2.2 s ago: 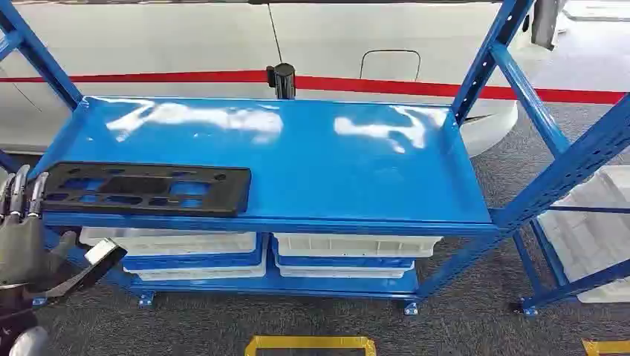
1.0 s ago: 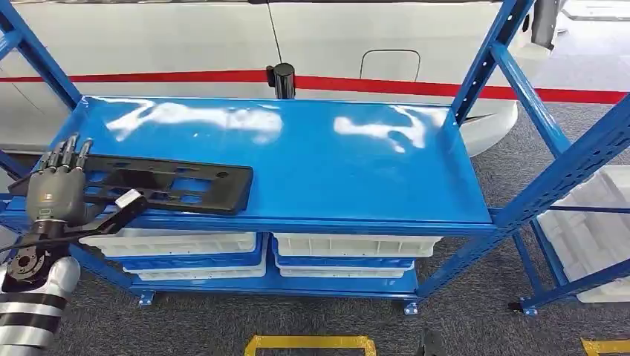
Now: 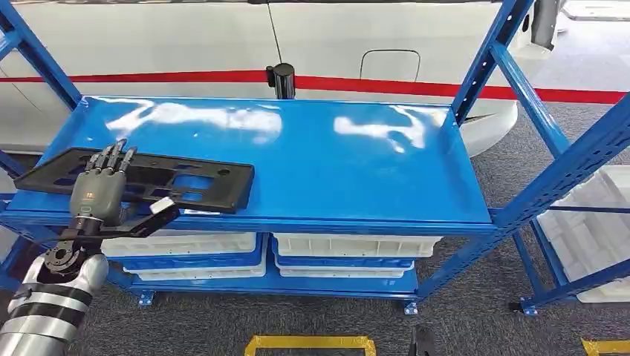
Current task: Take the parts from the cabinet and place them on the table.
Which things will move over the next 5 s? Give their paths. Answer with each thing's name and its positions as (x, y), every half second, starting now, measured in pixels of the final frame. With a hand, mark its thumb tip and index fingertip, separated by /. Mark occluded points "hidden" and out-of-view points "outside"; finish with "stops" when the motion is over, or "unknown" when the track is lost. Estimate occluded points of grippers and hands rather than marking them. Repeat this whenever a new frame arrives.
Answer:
black license plate holder: (137, 180) (137, 180) (133, 179) (140, 158) (147, 146) (152, 143) (157, 145) (160, 142) (162, 143) stops
left robot hand: (129, 201)/(134, 148) (136, 198)/(141, 184) (136, 196)/(140, 185) (132, 189)/(134, 172) (131, 183)/(132, 165) (133, 184)/(135, 164) (137, 187)/(142, 167) (141, 185)/(145, 165) stops

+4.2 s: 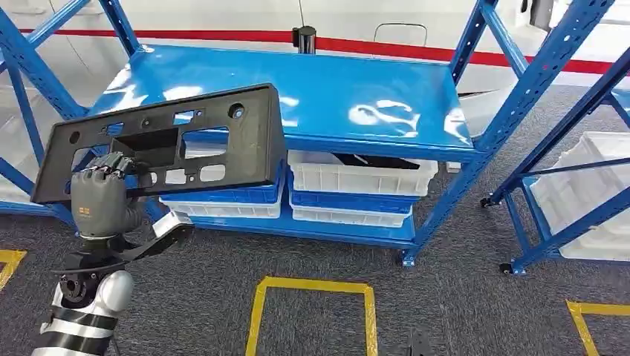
black license plate holder: (162, 144) (165, 142) (167, 141) (173, 140) (182, 139) (186, 139) (183, 147) (179, 151) (170, 145) stops
left robot hand: (141, 187)/(145, 168) (142, 186)/(145, 166) (142, 185)/(146, 164) (146, 184)/(151, 162) (154, 183)/(159, 161) (157, 183)/(161, 161) (155, 189)/(160, 168) (152, 193)/(157, 172) (144, 189)/(147, 168) (141, 188)/(143, 166) (142, 191)/(142, 167)

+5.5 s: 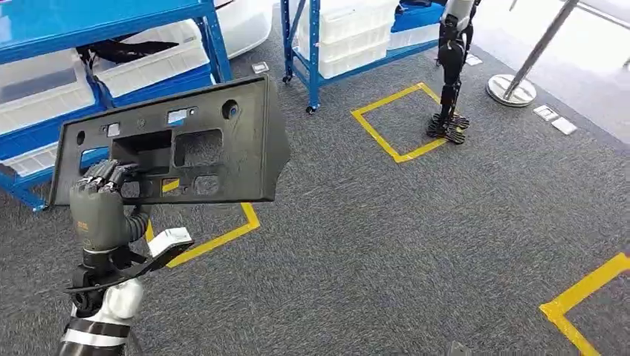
black license plate holder: (173, 145) (174, 153) (175, 160) (177, 154) (180, 152) (180, 153) (181, 155) (180, 155) (181, 153) stops
left robot hand: (144, 192)/(139, 166) (144, 199)/(140, 174) (145, 202)/(142, 177) (147, 198)/(145, 174) (151, 196)/(148, 172) (151, 198)/(148, 173) (151, 198)/(151, 172) (151, 198)/(151, 173) (152, 194)/(154, 170) stops

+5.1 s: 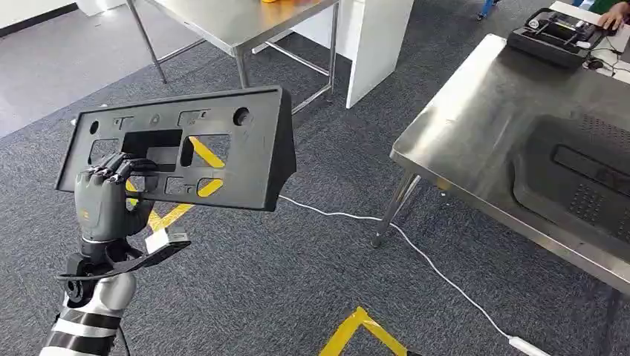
black license plate holder: (179, 148) (183, 162) (183, 152) (185, 155) (187, 156) (188, 154) (191, 139) (196, 133) (201, 128) (205, 117) (210, 107)
left robot hand: (151, 189)/(155, 165) (153, 196)/(156, 170) (154, 186)/(159, 160) (154, 187)/(160, 162) (156, 188)/(162, 164) (157, 188)/(164, 163) (156, 178)/(164, 151) (158, 171)/(167, 143) (163, 164)/(171, 137) (168, 157)/(175, 131) (172, 150)/(179, 125)
human hand: (625, 21)/(613, 30) (521, 4)/(513, 9) outside outside outside outside outside outside outside outside outside

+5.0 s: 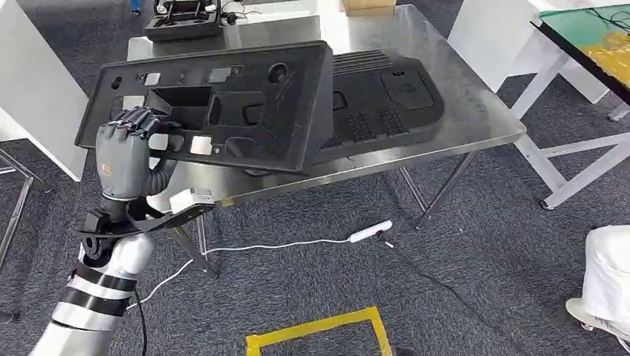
black license plate holder: (210, 107) (220, 118) (225, 106) (236, 113) (242, 118) (244, 122) (252, 138) (269, 153) (295, 185) (299, 202) (300, 207)
left robot hand: (172, 150)/(179, 125) (183, 153)/(191, 130) (187, 147)/(196, 122) (195, 149)/(206, 125) (199, 154)/(211, 130) (207, 158)/(220, 135) (226, 167)/(240, 145) (250, 176)/(265, 154) (277, 194)/(291, 175) (286, 206)/(299, 189) (287, 209)/(300, 193)
human hand: outside outside outside (215, 8)/(210, 15) (206, 16)/(201, 25) stops

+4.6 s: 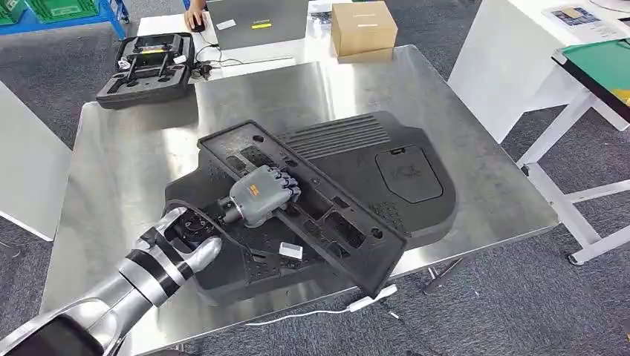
left robot hand: (286, 208)/(299, 192) (287, 209)/(300, 194) (285, 211)/(306, 188) (279, 212)/(312, 177) (263, 205)/(297, 169) (245, 197)/(276, 157) (227, 190)/(250, 144) (195, 176)/(207, 123) (159, 166)/(159, 106) (131, 159)/(123, 99) (119, 155)/(105, 109)

